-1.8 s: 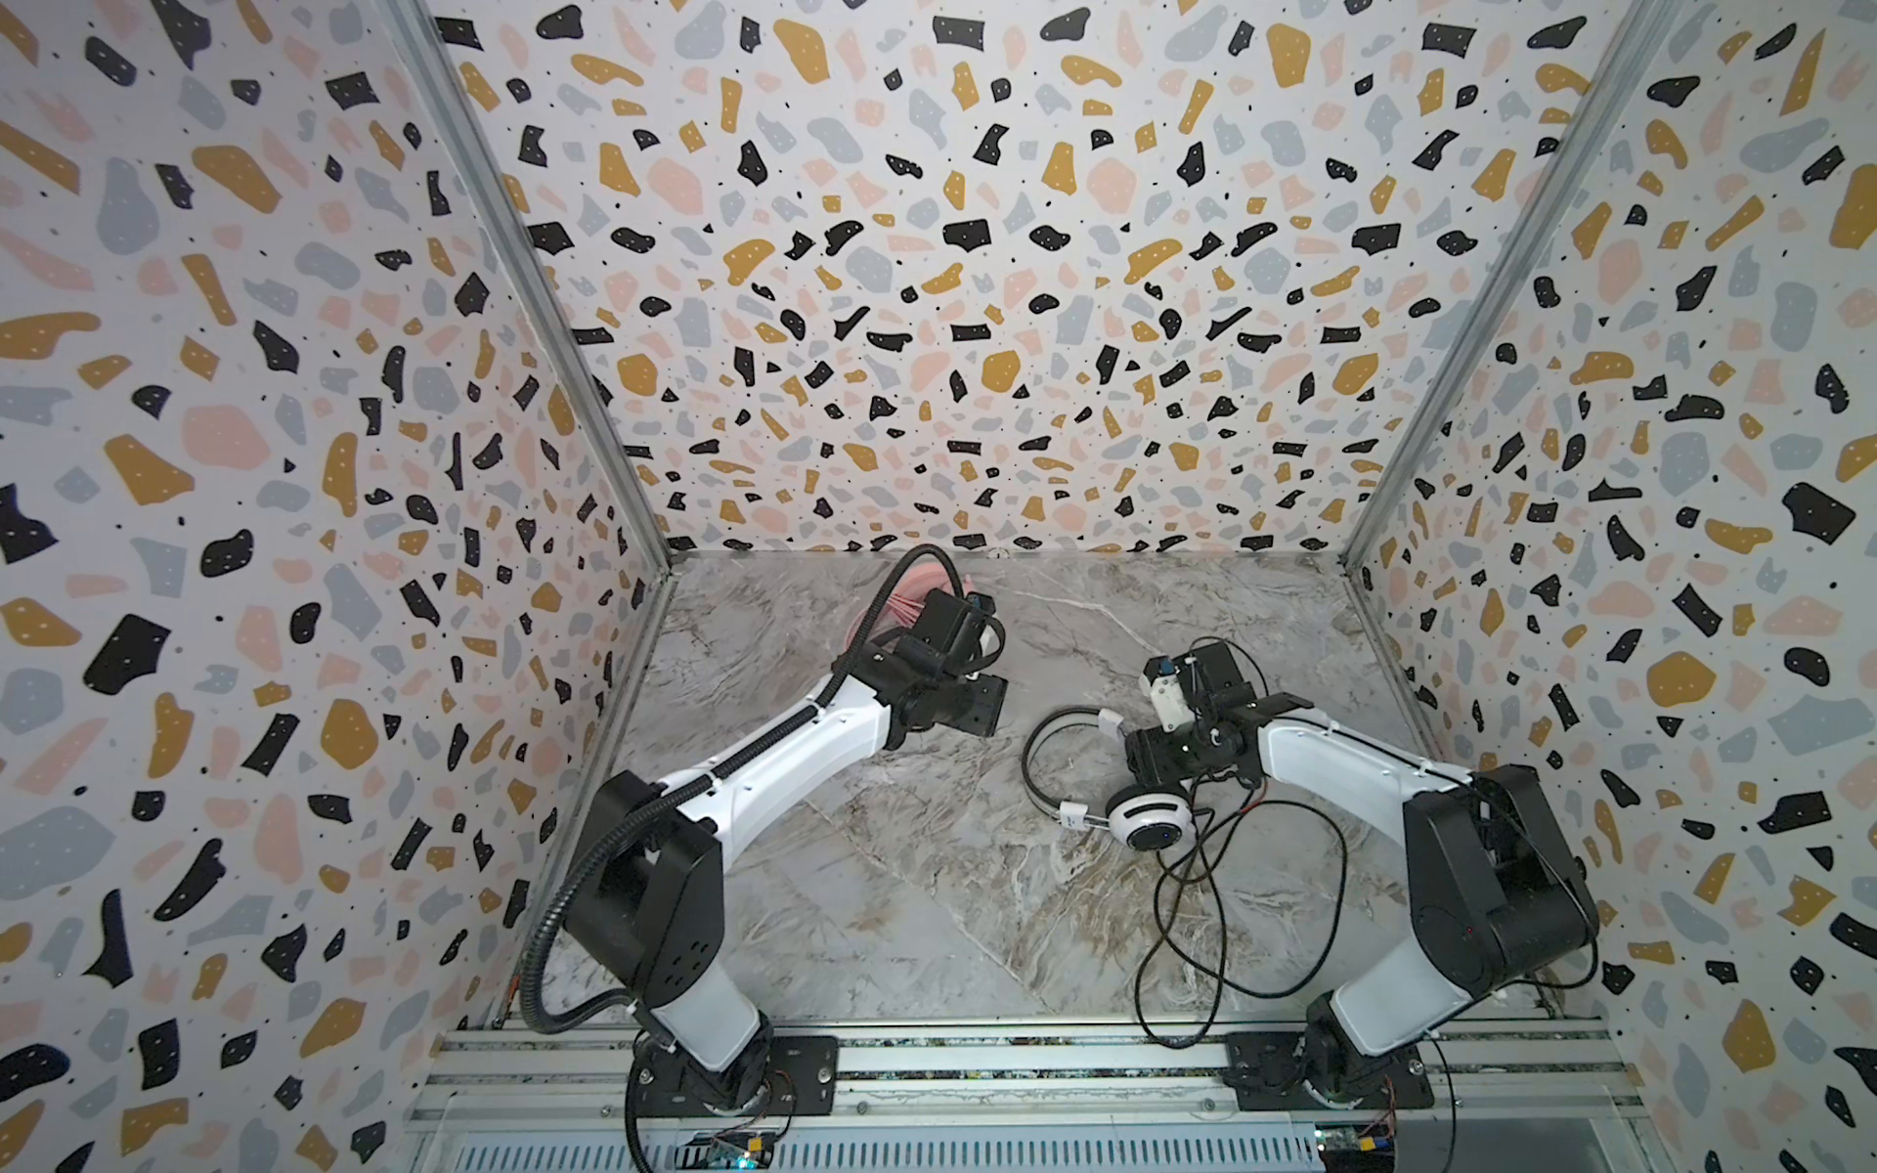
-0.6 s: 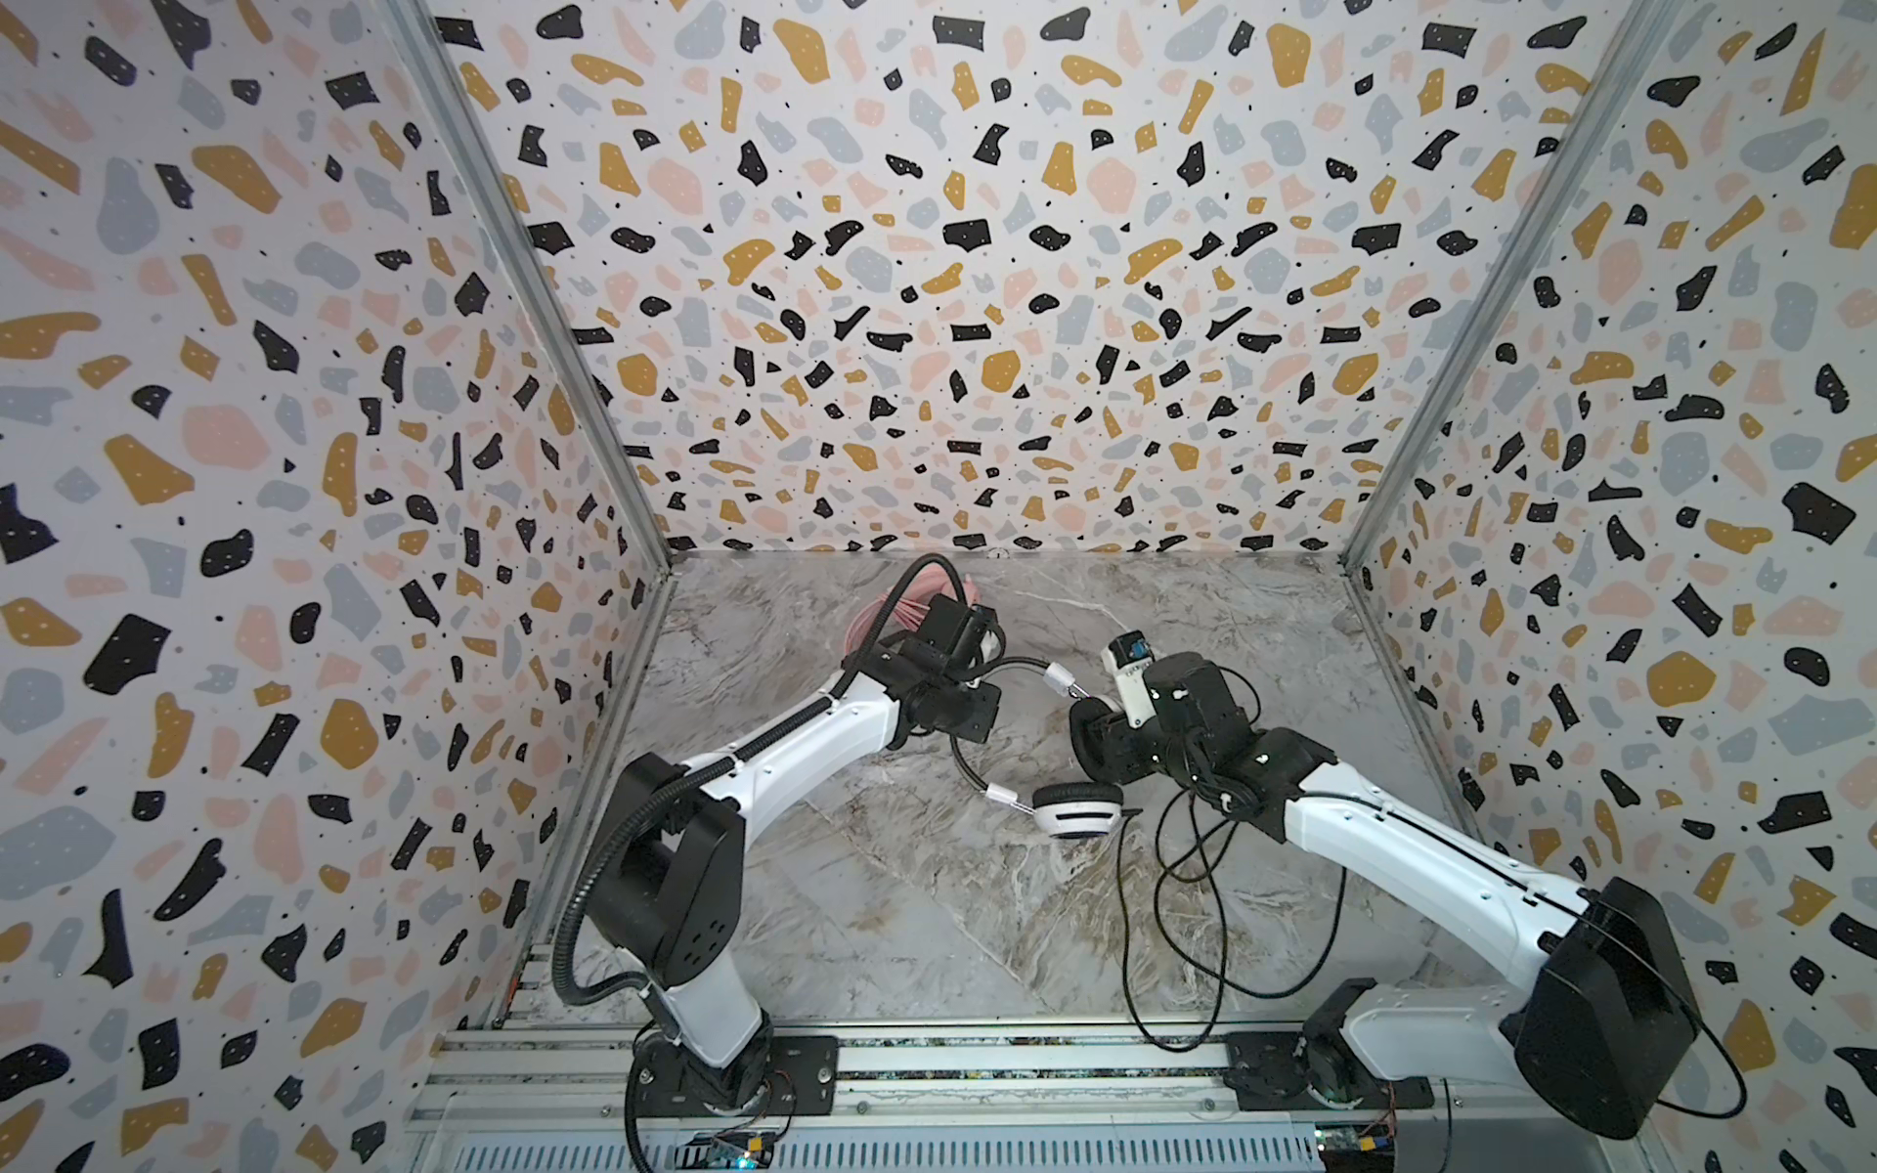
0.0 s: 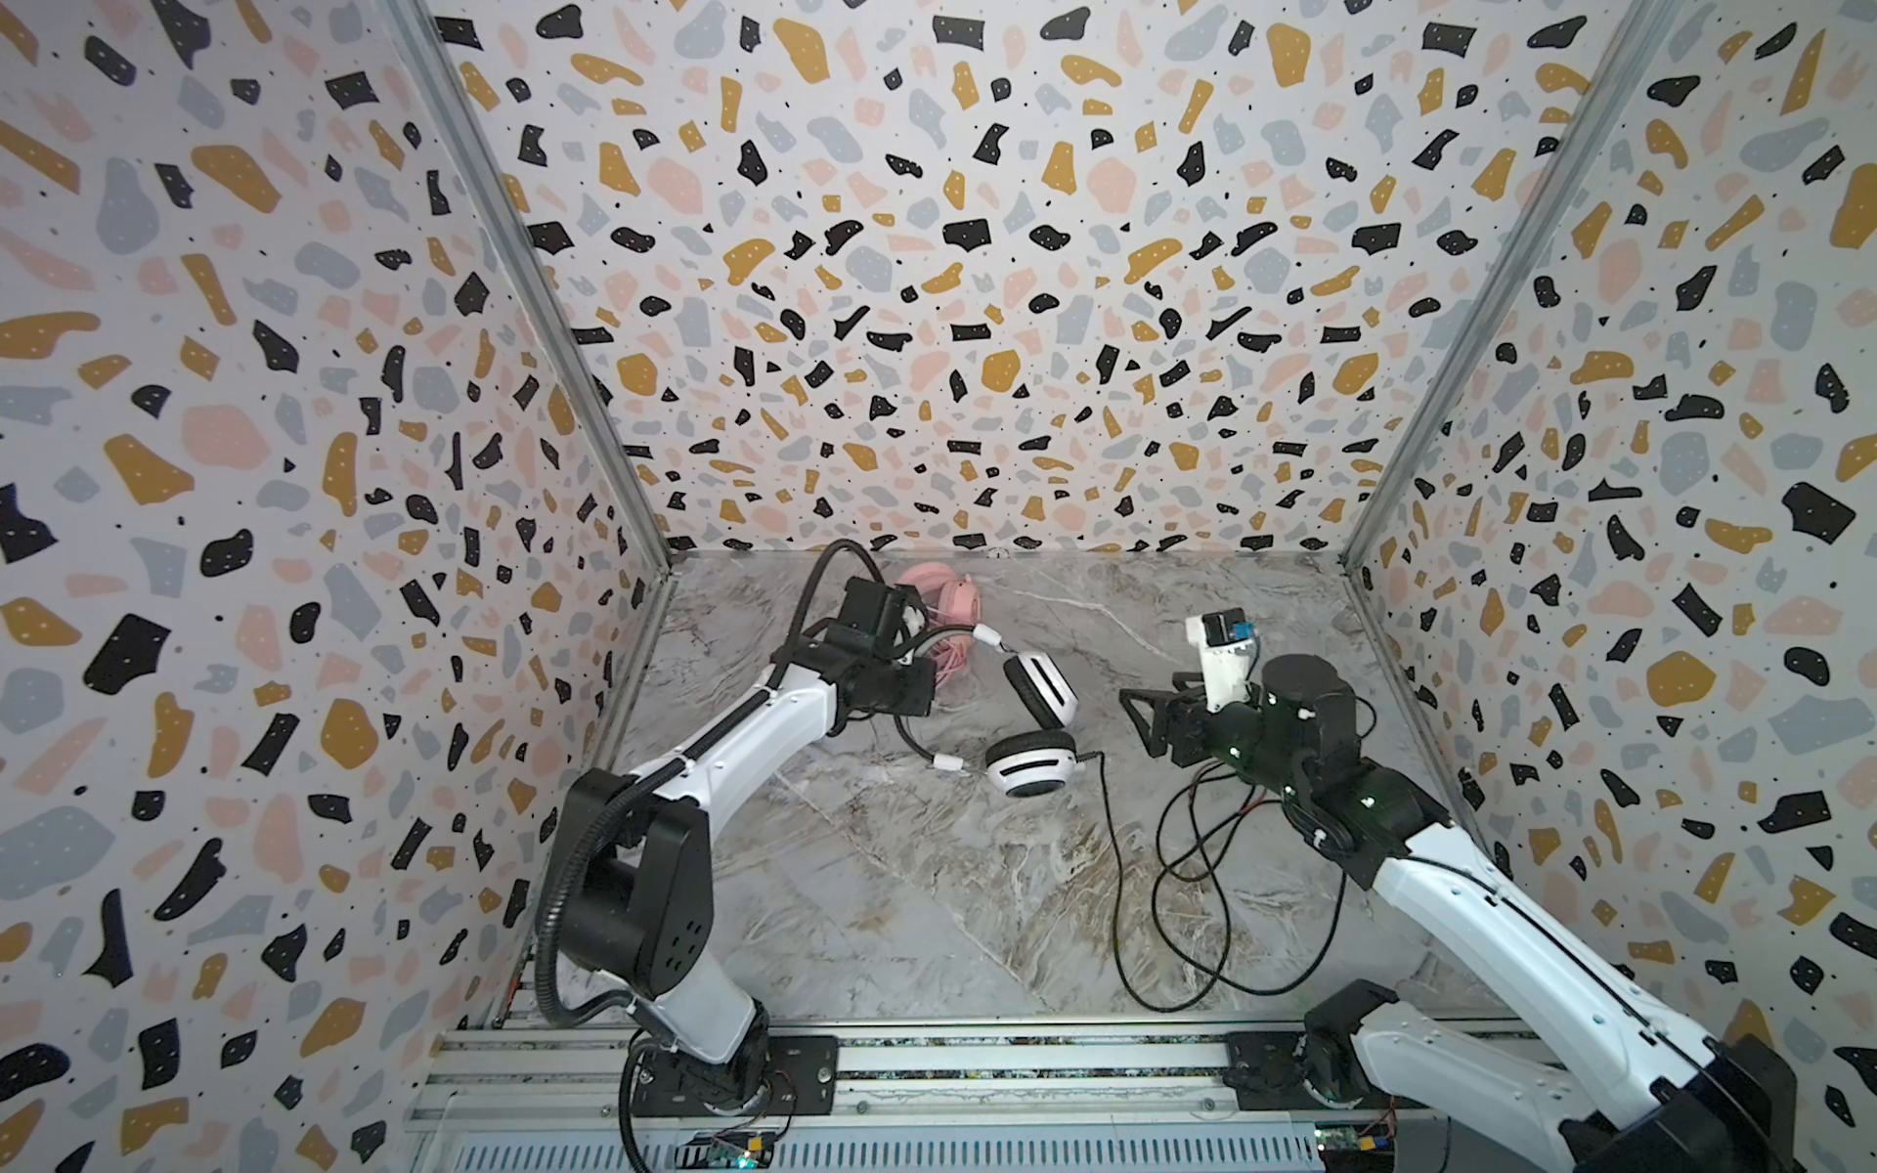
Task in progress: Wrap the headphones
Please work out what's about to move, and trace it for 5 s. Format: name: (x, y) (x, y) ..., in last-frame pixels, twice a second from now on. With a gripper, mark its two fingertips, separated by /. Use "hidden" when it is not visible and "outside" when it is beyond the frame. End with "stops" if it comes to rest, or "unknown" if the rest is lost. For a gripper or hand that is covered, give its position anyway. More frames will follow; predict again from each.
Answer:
black and white wired headphones: (991, 713) (971, 666) (974, 651) (956, 578) (937, 551) (954, 583) (965, 603) (979, 619) (1012, 653) (1045, 673) (1064, 691)
robot's left gripper: (922, 690)/(925, 690) (896, 651)/(899, 650) (905, 643)/(907, 642) (893, 587)/(895, 586) (865, 570)/(868, 568) (875, 599)/(878, 598) (881, 604)/(884, 603) (906, 611)/(910, 611) (937, 627)/(940, 627) (979, 645)/(982, 646) (998, 654)/(1001, 655)
robot's right gripper: (1118, 698)/(1167, 682) (1090, 815)/(1129, 796) (1045, 830)/(1077, 813) (1049, 840)/(1061, 834) (1060, 825)/(1062, 824) (1044, 751)/(1048, 749) (1051, 757)/(1054, 755) (1005, 710)/(1008, 707) (1109, 596)/(1113, 594) (1107, 583)/(1111, 581) (1125, 627)/(1128, 625)

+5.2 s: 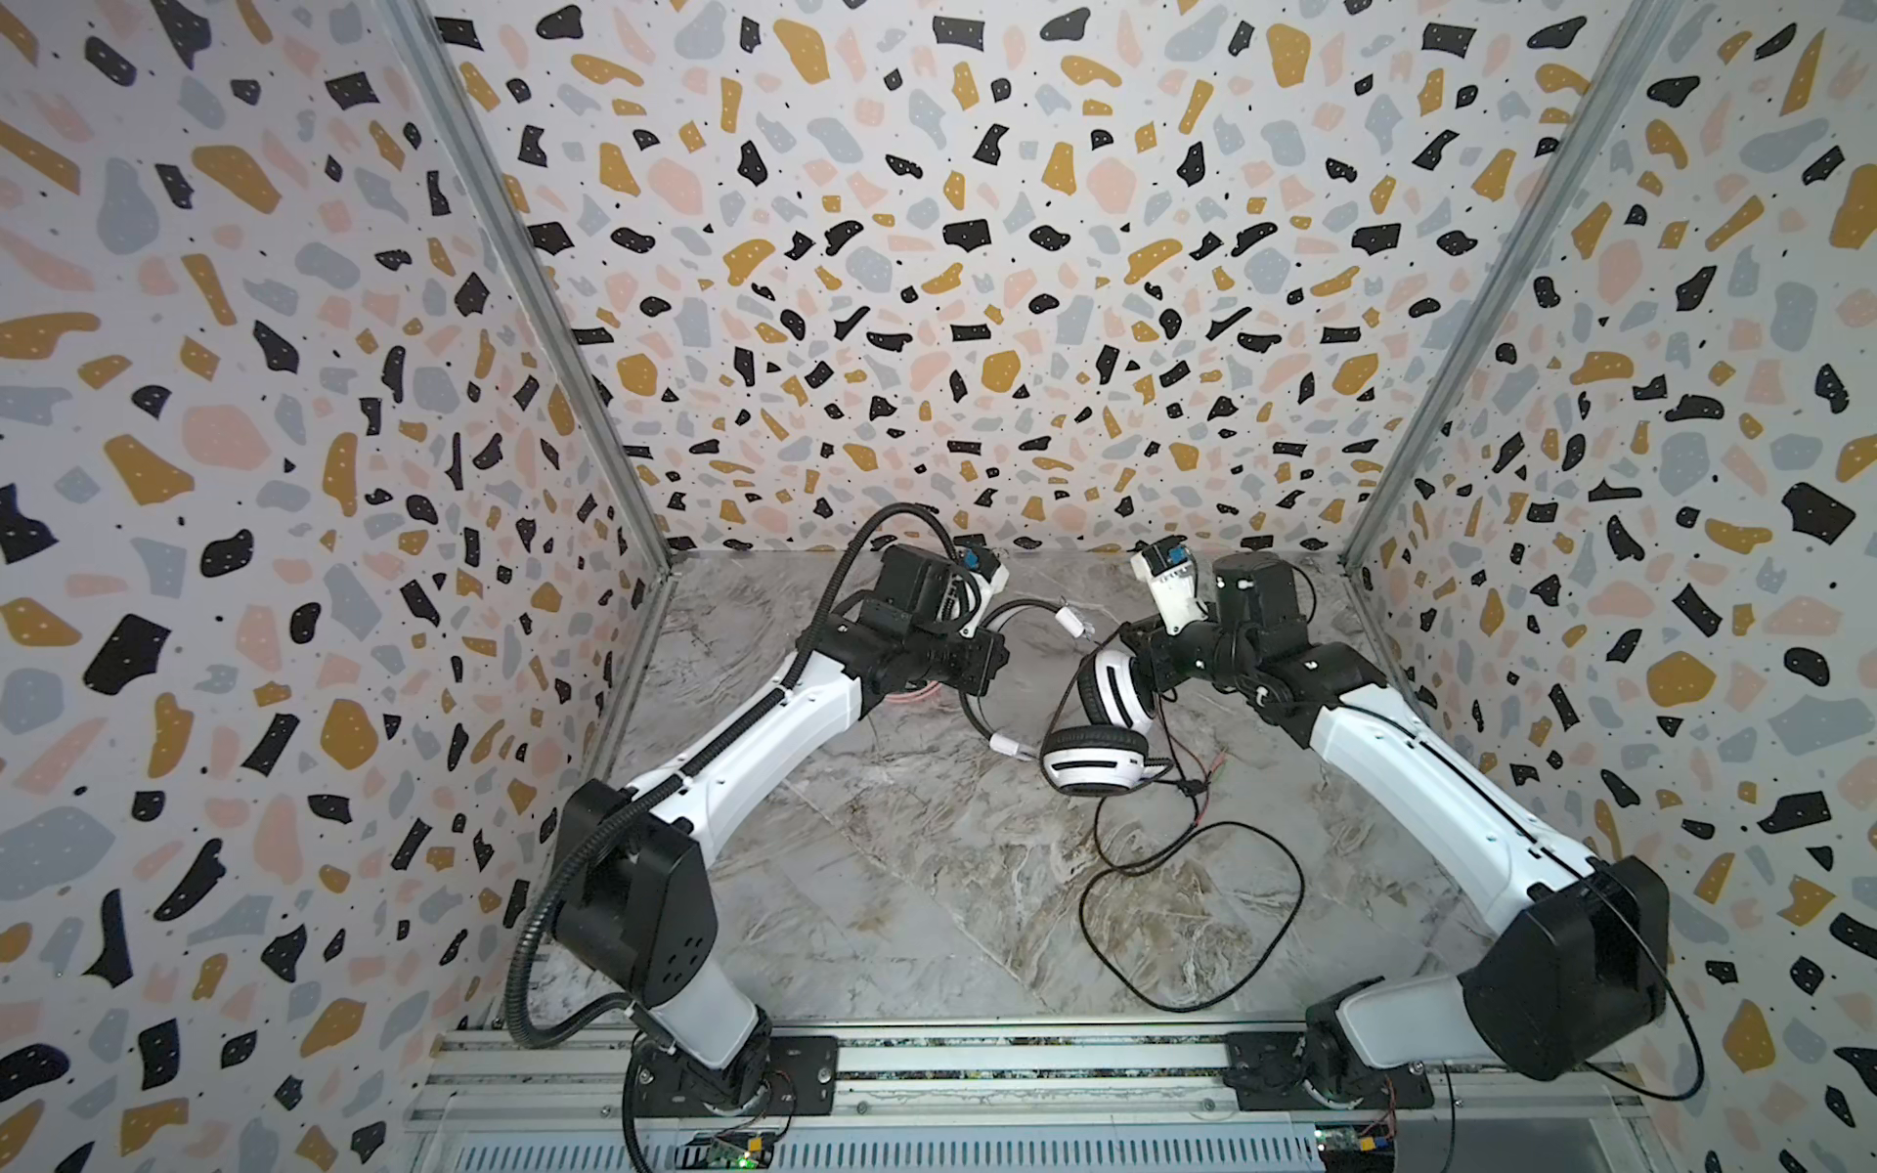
black and white wired headphones: (1067, 698) (1070, 701) (1061, 694) (1044, 669) (1041, 666) (1041, 666) (1045, 665) (1049, 671) stops
robot's left gripper: (1007, 657)/(1010, 658) (1018, 646)/(1021, 647) (1003, 649)/(1005, 650) (976, 630)/(978, 630) (978, 650)/(981, 650) (979, 651)/(982, 651) (984, 653)/(987, 653) stops
robot's right gripper: (1123, 633)/(1127, 632) (1107, 655)/(1117, 651) (1149, 597)/(1152, 595) (1098, 680)/(1101, 677) (1086, 701)/(1089, 698) (1090, 684)/(1094, 682) (1136, 607)/(1140, 605) (1097, 623)/(1100, 620) (1068, 653)/(1072, 650) (1097, 606)/(1100, 603) (1091, 614)/(1094, 611)

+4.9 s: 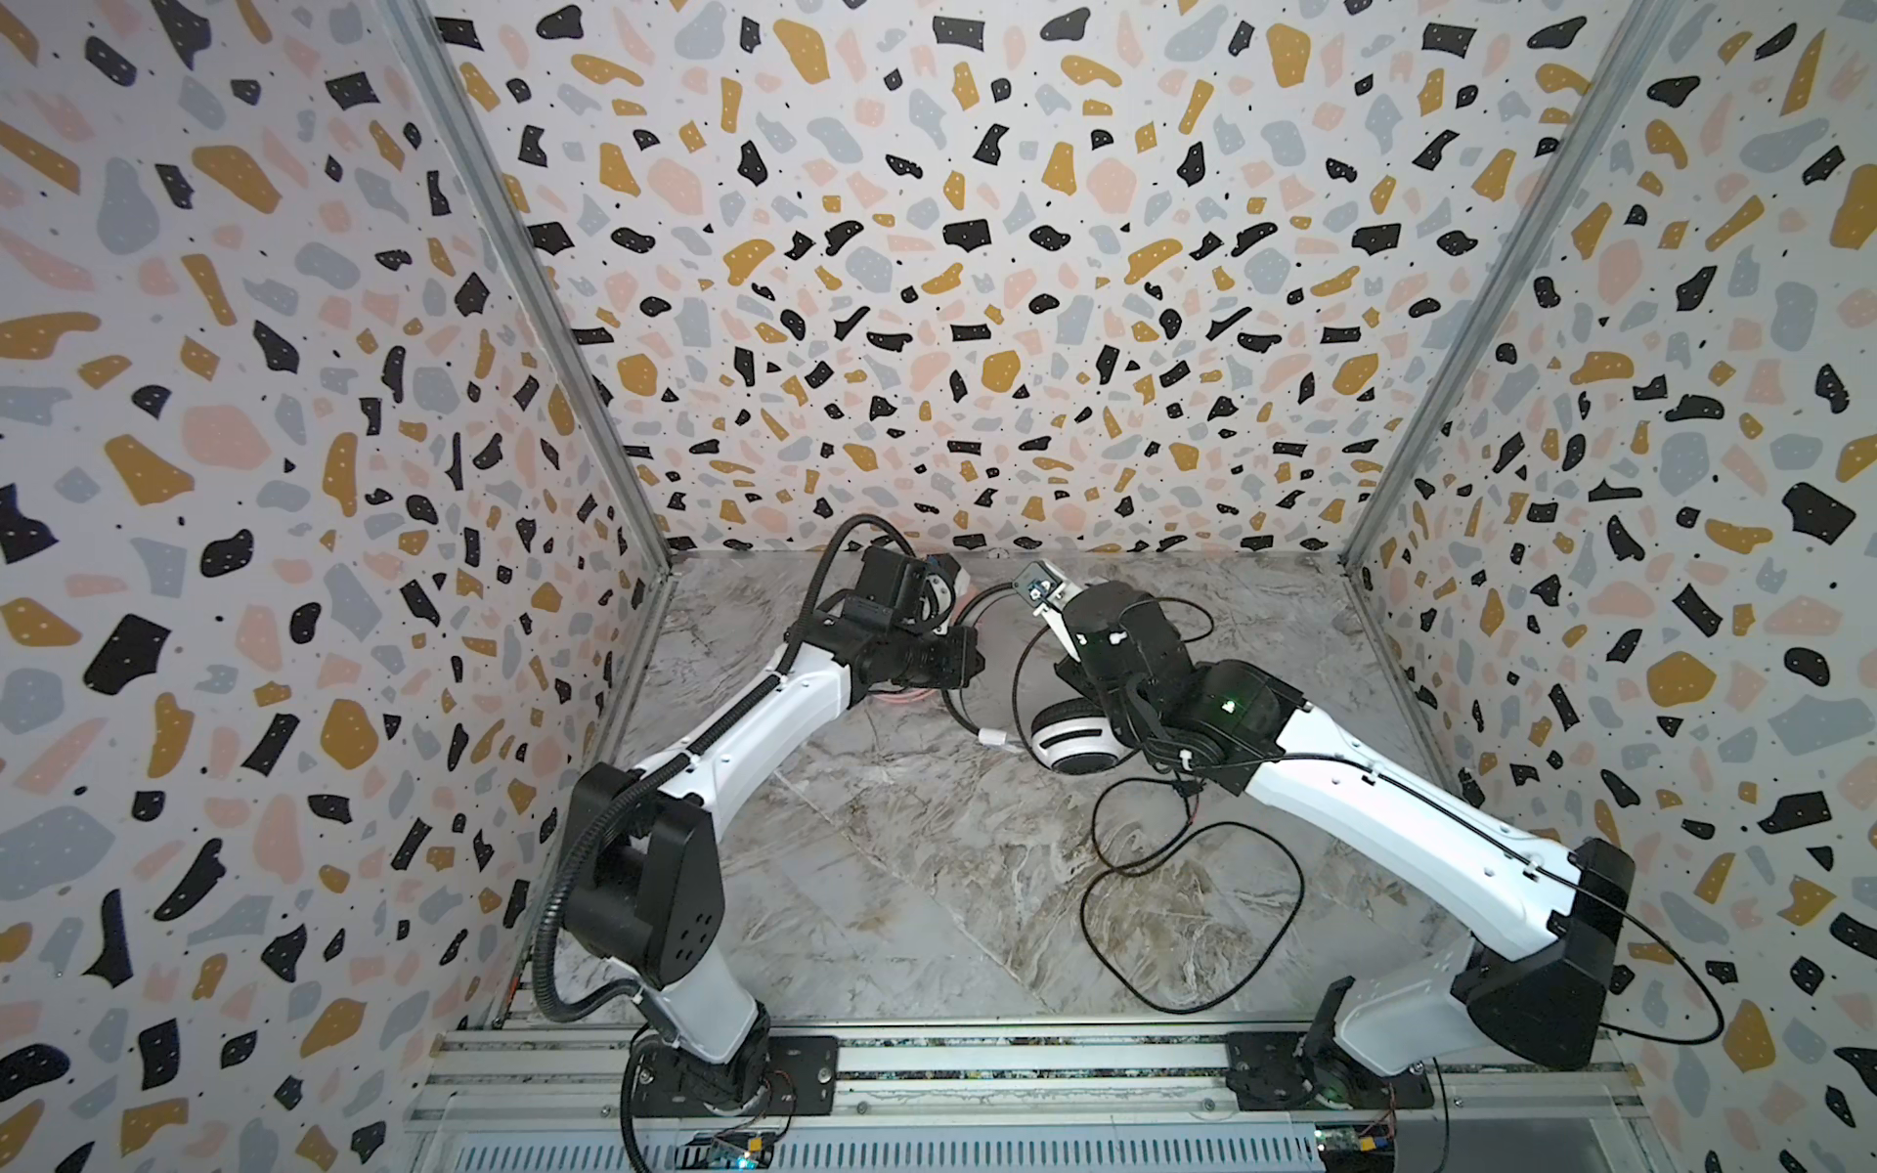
black and white wired headphones: (1050, 683) (1047, 683) (1051, 687) (1060, 713) (1072, 729) (1081, 723) (1087, 711) (1088, 680) (1086, 613) (1075, 528) (1030, 481)
robot's left gripper: (983, 665)/(986, 665) (981, 666)/(984, 666) (980, 665)/(983, 665) (1004, 676)/(1006, 676) (1019, 683)/(1022, 684) (1038, 663)/(1041, 664) (1047, 646)/(1049, 647) (1052, 629)/(1054, 630) (1053, 583)/(1055, 583) (1038, 495)/(1040, 495) (927, 495)/(929, 493)
robot's right gripper: (1096, 609)/(1099, 606) (1101, 622)/(1105, 619) (1127, 612)/(1131, 609) (1102, 597)/(1105, 594) (1102, 595)/(1105, 592) (1118, 613)/(1122, 610) (1102, 660)/(1121, 647) (1082, 685)/(1120, 658) (1049, 713)/(1076, 692) (1065, 759)/(1070, 755) (1069, 787)/(1071, 785)

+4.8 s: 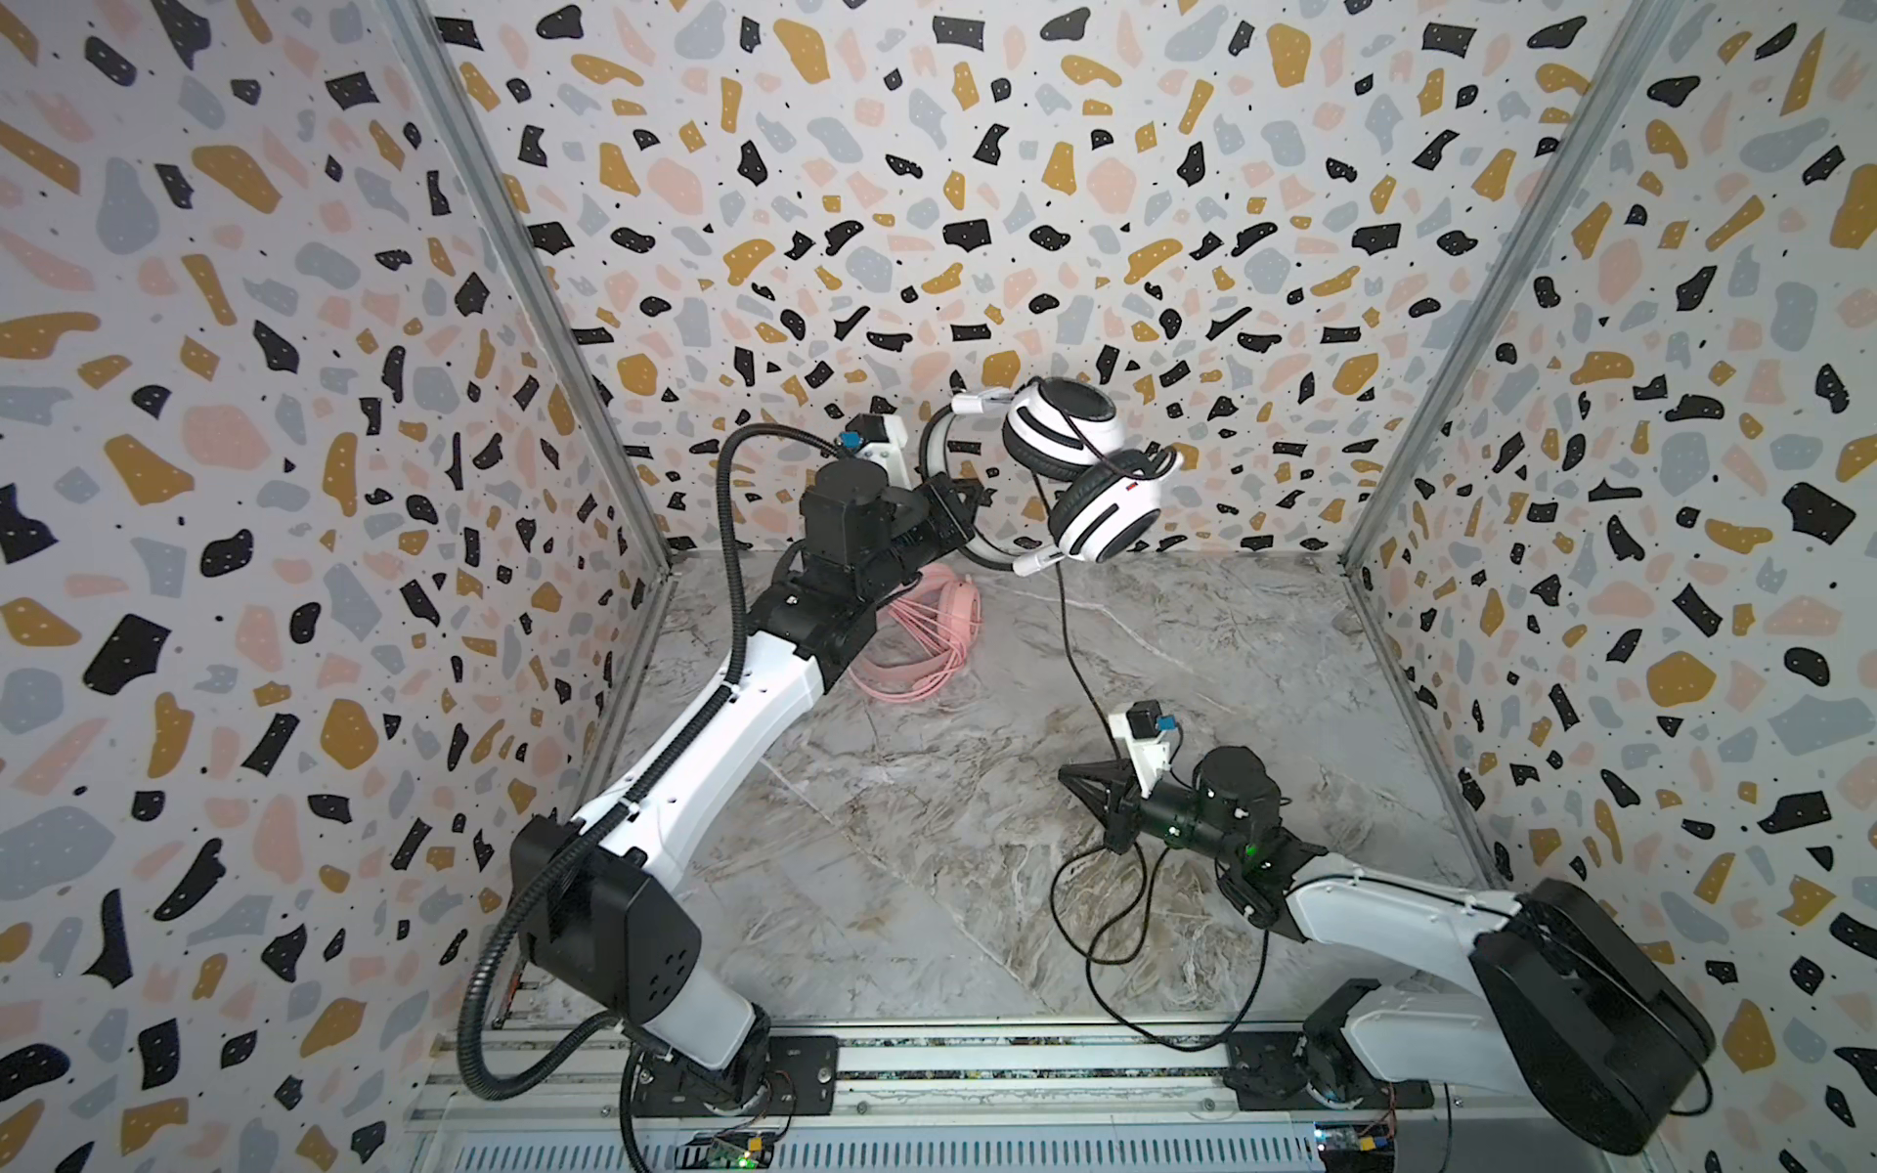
black and white wired headphones: (1050, 472) (1001, 495) (973, 529) (1031, 641) (1068, 735) (1032, 743) (1023, 737) (1029, 739) (986, 650) (921, 606) (868, 612)
robot's left gripper: (979, 485)/(982, 484) (883, 506)/(886, 504) (878, 545)/(880, 543) (948, 613)/(951, 613) (988, 650)/(991, 652) (989, 681)/(991, 683) (1003, 647)/(1005, 649) (1008, 643)/(1010, 646) (950, 593)/(953, 594) (834, 609)/(836, 608) (782, 637)/(785, 635)
robot's right gripper: (1060, 774)/(1062, 772) (1085, 812)/(1086, 810) (1061, 784)/(1064, 781) (1126, 661)/(1129, 658) (1208, 583)/(1212, 581) (1151, 673)/(1155, 672) (1042, 736)/(1051, 731) (979, 753)/(996, 743) (996, 791)/(1000, 788) (995, 824)/(998, 820) (992, 857)/(993, 855)

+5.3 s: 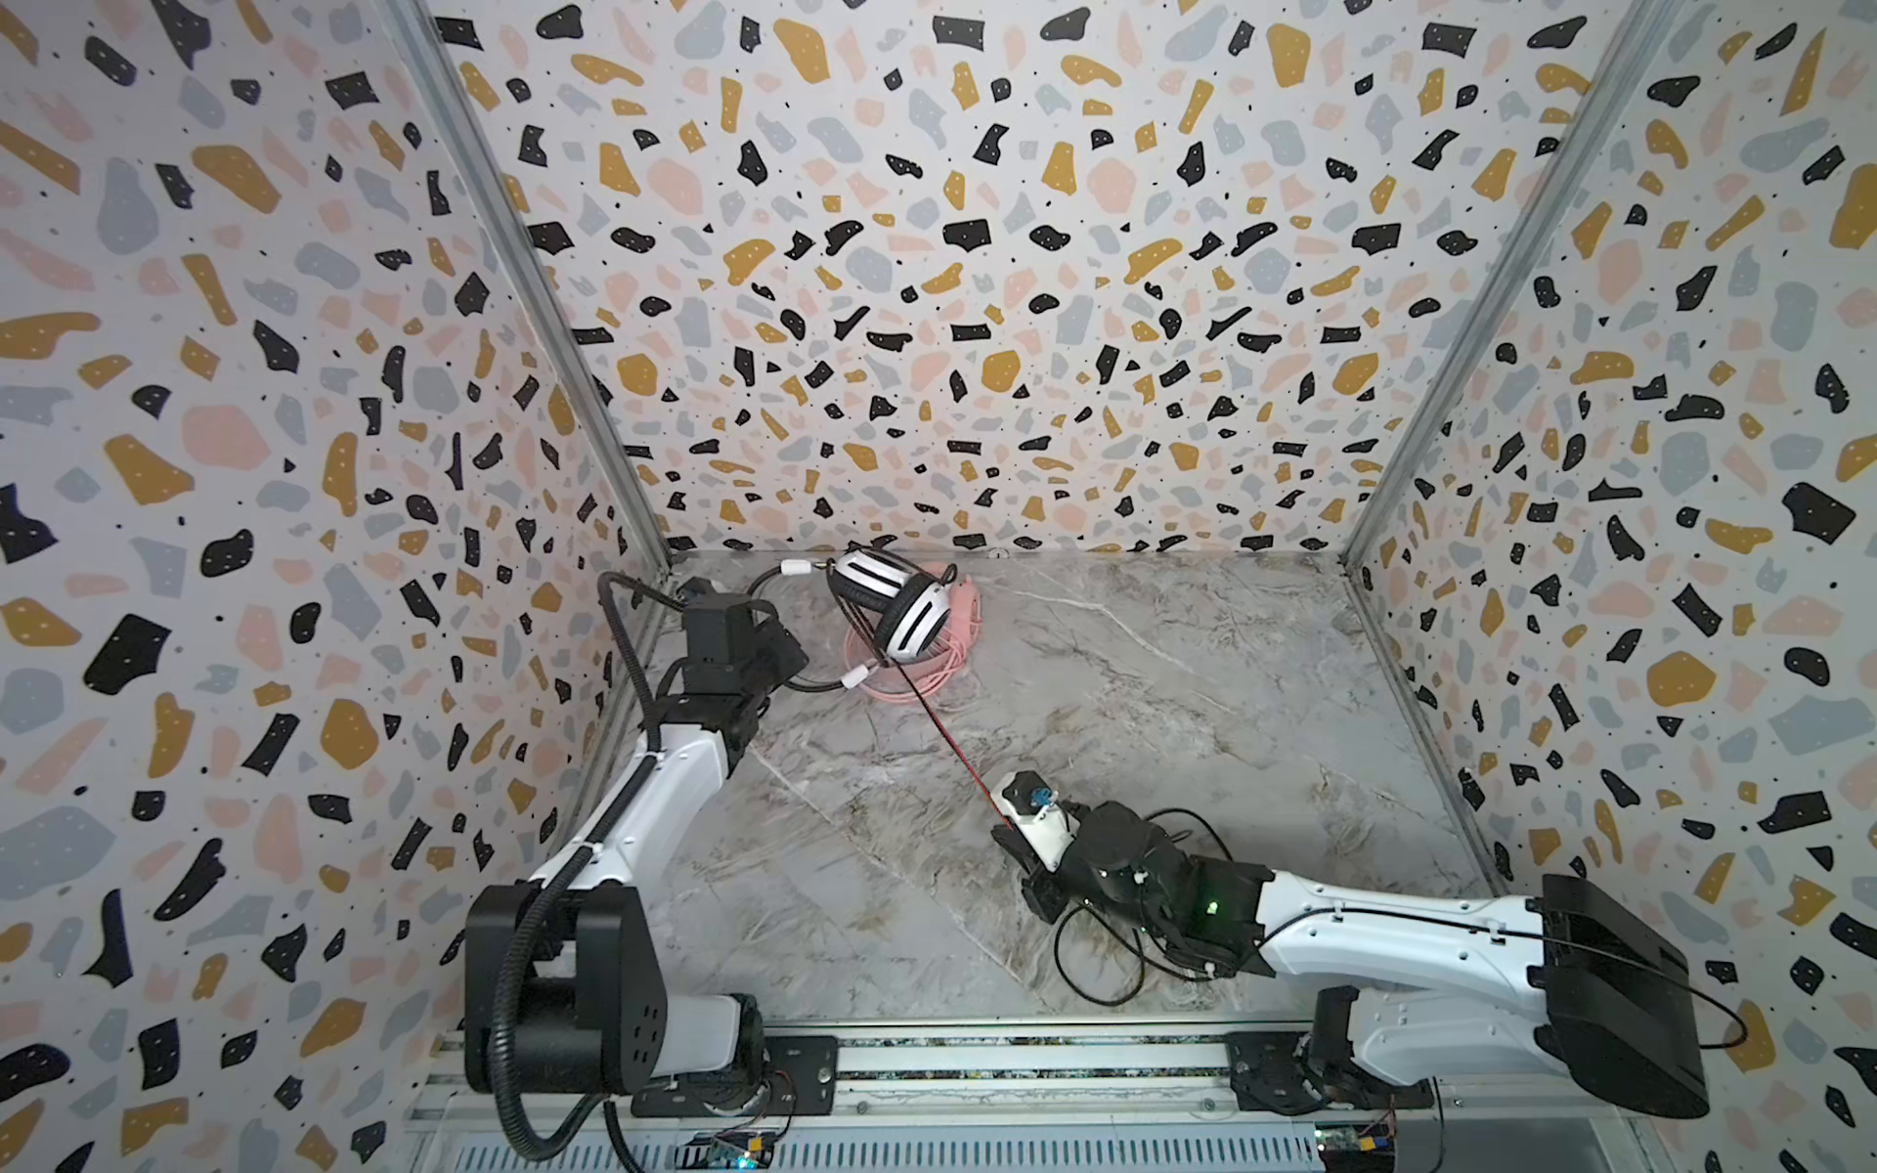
black and white wired headphones: (859, 616) (880, 620) (938, 641) (1019, 674) (1045, 698) (1053, 728) (1053, 757) (1034, 725) (989, 657) (950, 626) (914, 629)
robot's left gripper: (774, 643)/(777, 641) (770, 646)/(773, 644) (853, 629)/(856, 628) (943, 644)/(946, 645) (975, 658)/(978, 659) (1001, 674)/(1003, 675) (1018, 678)/(1021, 680) (1002, 658)/(1004, 659) (923, 618)/(926, 618) (867, 631)/(869, 630) (802, 643)/(804, 641)
robot's right gripper: (993, 836)/(995, 835) (996, 744)/(998, 742) (1029, 625)/(1031, 623) (1102, 585)/(1104, 584) (1082, 611)/(1084, 610) (1073, 644)/(1080, 640) (1062, 689)/(1076, 683) (1012, 709)/(1016, 709) (1024, 748)/(1025, 748) (977, 821)/(978, 819) (972, 807)/(974, 805)

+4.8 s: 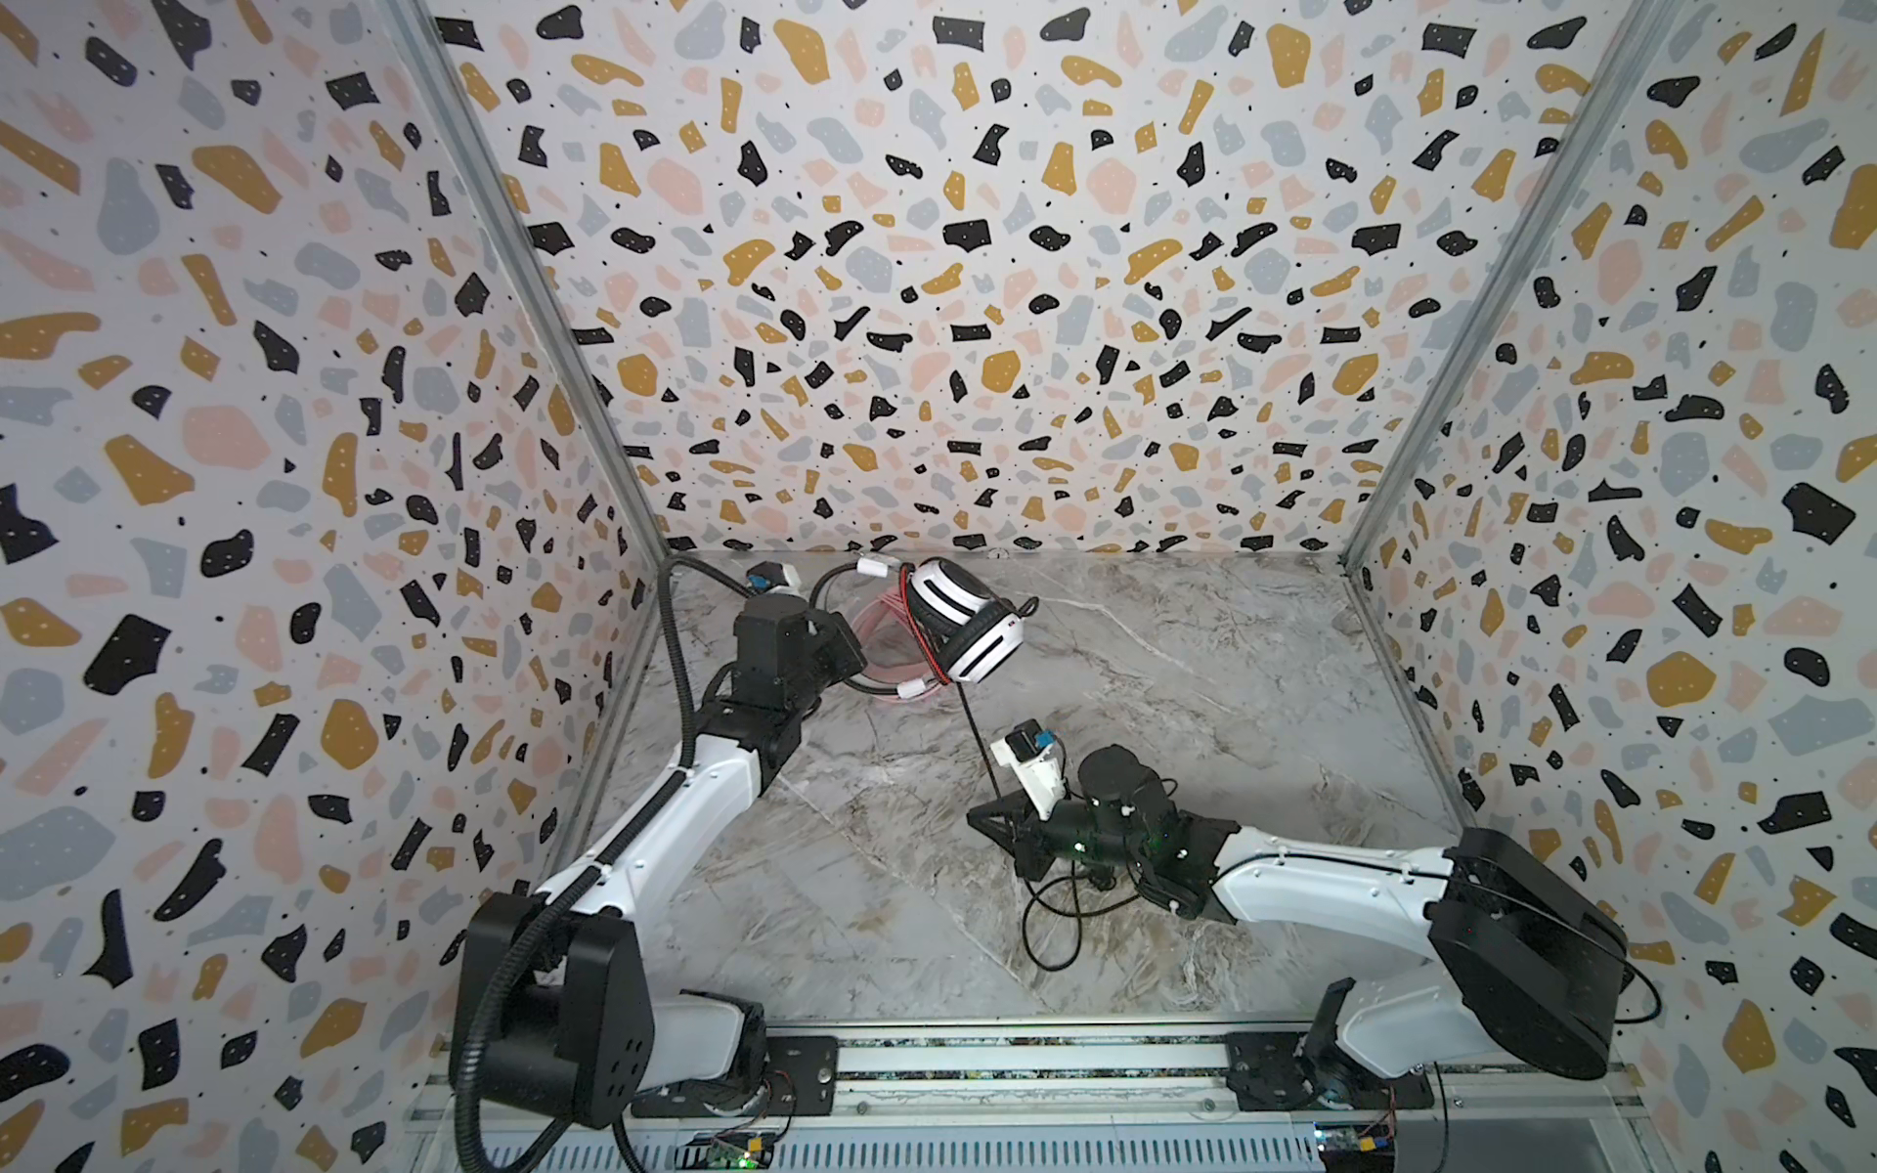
black and white wired headphones: (927, 625) (895, 636) (904, 633) (933, 632) (1036, 692) (1033, 737) (1023, 753) (1013, 743) (1015, 720) (1023, 685) (1027, 634)
robot's left gripper: (840, 627)/(843, 625) (790, 654)/(793, 652) (792, 648)/(794, 646) (831, 629)/(835, 628) (951, 636)/(955, 637) (953, 650)/(956, 652) (961, 664)/(964, 666) (950, 641)/(953, 643) (957, 628)/(960, 629) (967, 592)/(970, 594) (985, 550)/(988, 551)
robot's right gripper: (968, 822)/(970, 819) (994, 796)/(996, 794) (993, 730)/(996, 727) (1014, 651)/(1019, 646) (1063, 603)/(1069, 597) (1140, 571)/(1154, 563) (1138, 590)/(1154, 584) (1091, 679)/(1115, 670) (1093, 727)/(1143, 711) (1033, 663)/(1071, 653) (1008, 638)/(1012, 637)

